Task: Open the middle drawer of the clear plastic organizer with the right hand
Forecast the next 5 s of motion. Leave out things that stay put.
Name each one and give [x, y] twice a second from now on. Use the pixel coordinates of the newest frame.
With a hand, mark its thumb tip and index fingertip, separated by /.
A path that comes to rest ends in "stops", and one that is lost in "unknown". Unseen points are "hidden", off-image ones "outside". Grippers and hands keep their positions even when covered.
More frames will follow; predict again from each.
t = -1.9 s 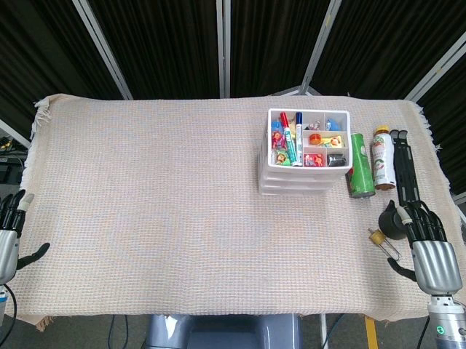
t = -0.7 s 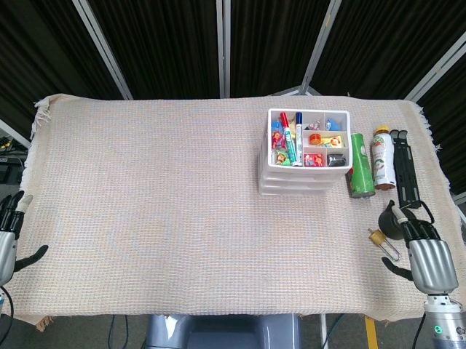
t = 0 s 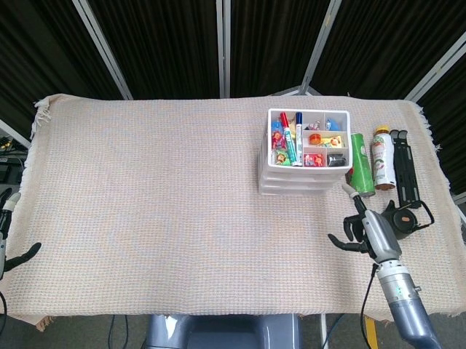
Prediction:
left robot hand: [39, 244]/[20, 193] [41, 244]/[22, 193] [43, 244]/[24, 193] [43, 244]/[24, 194] [42, 245]/[24, 194] [42, 245]/[25, 194] [43, 245]/[27, 195] [44, 246]/[29, 195] [47, 246]/[33, 196] stops
right robot hand: [329, 235]/[344, 185] [302, 234]/[316, 190] [290, 226]/[306, 188] [284, 220]/[300, 185] [281, 213]/[298, 181] [283, 205]/[301, 177] [281, 202]/[299, 179] [280, 207]/[298, 186] [286, 218]/[298, 194] [299, 221]/[312, 181] [307, 217]/[319, 179]

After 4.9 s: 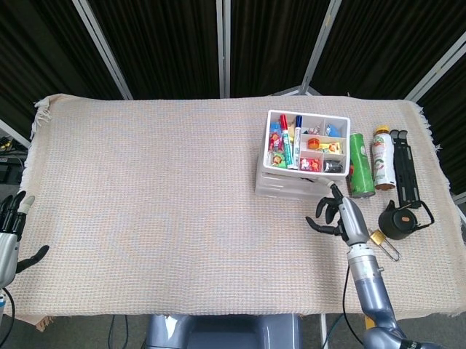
clear plastic drawer: [301, 167] [301, 167] [301, 171] [300, 174] [303, 178] [304, 185] [305, 194] [305, 203] [305, 206] stops
small white trinket with black clasp: [301, 174] [301, 174] [298, 177] [296, 180] [300, 184] [304, 192] [305, 199] [305, 206] [304, 209] stops
left robot hand: [48, 246]/[34, 196] [49, 247]/[35, 197] [50, 248]/[37, 197] [52, 249]/[40, 198] [54, 249]/[43, 199] [56, 250]/[47, 200] [57, 251]/[48, 200] [58, 251]/[48, 201] [57, 251]/[48, 201] [57, 251]/[47, 200] [55, 250]/[44, 200]
right robot hand: [307, 217]/[319, 179] [308, 213]/[319, 180] [305, 209]/[316, 184] [303, 208]/[314, 189] [312, 211]/[321, 192] [318, 219]/[328, 200] [319, 225]/[329, 208] [318, 231]/[327, 215] [317, 238]/[325, 215] [315, 246]/[328, 207] [318, 248]/[335, 202]

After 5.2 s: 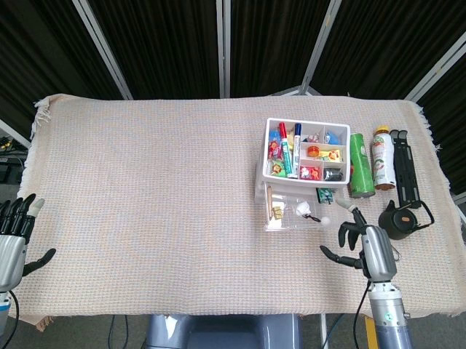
small white trinket with black clasp: [304, 210] [304, 210] [302, 210] [302, 210] [302, 210] [298, 209] [301, 204] [339, 197] [372, 207] [370, 220] [371, 220]
right robot hand: [321, 246]/[337, 201] [316, 225]/[319, 191] [305, 221]/[304, 202] [305, 216]/[304, 198] [305, 215]/[305, 201] [302, 214]/[300, 203] [305, 210]/[305, 199] [344, 205]/[346, 193] [382, 213]/[389, 195] [388, 228]/[401, 191] [390, 234]/[404, 179]

